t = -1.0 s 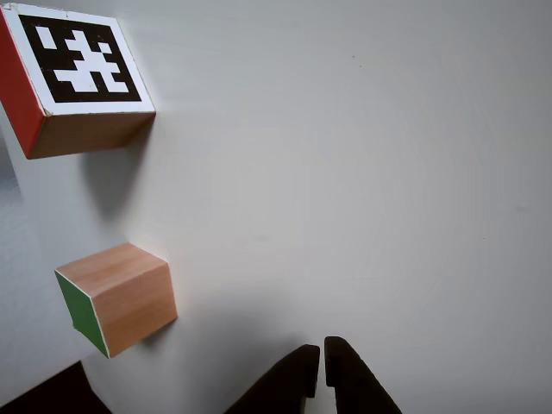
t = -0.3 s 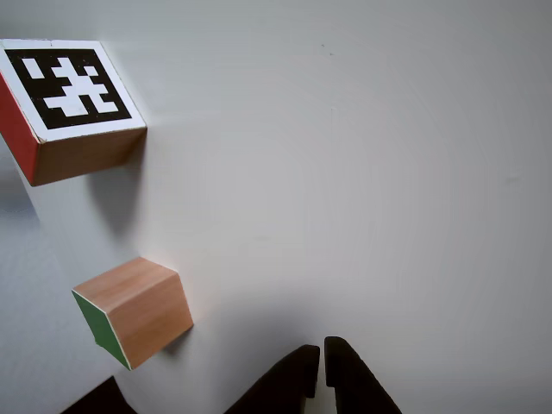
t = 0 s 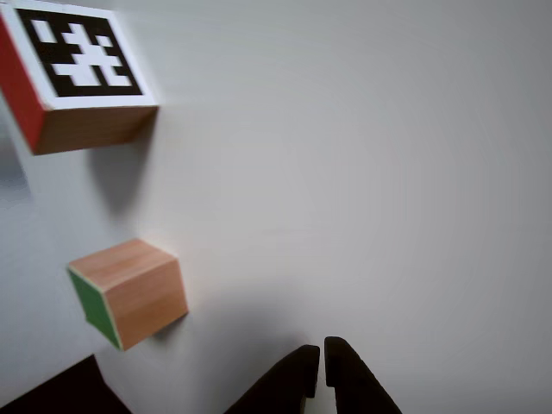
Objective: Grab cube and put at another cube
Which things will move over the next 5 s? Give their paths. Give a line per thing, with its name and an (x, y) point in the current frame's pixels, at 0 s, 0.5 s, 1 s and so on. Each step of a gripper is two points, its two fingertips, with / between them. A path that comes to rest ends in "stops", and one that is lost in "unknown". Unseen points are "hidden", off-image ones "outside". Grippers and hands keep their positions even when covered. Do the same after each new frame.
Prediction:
wooden cube with green top: (129, 292) (214, 235) (240, 204) (207, 217) (198, 272) (213, 301) (228, 330) (231, 336) stops
black robot gripper: (314, 347)/(331, 337) (198, 337)/(332, 334) (79, 348)/(332, 333) (27, 364)/(332, 333) (26, 365)/(332, 333) (75, 351)/(333, 333) (124, 338)/(334, 332) (134, 336)/(334, 332) stops

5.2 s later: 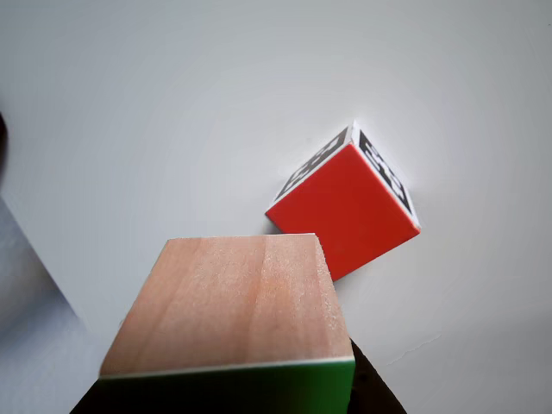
wooden cube with green top: (231, 336) (231, 336) (228, 337) (224, 332) (223, 300) (231, 187) (244, 64) (212, 49) (67, 29) hidden hidden
black robot gripper: (133, 336)/(335, 331) (133, 336)/(335, 331) (127, 336)/(335, 331) (108, 339)/(336, 330) (82, 345)/(335, 330) (59, 352)/(333, 331) (78, 354)/(332, 332) (225, 349)/(331, 335) (312, 346)/(330, 337) stops

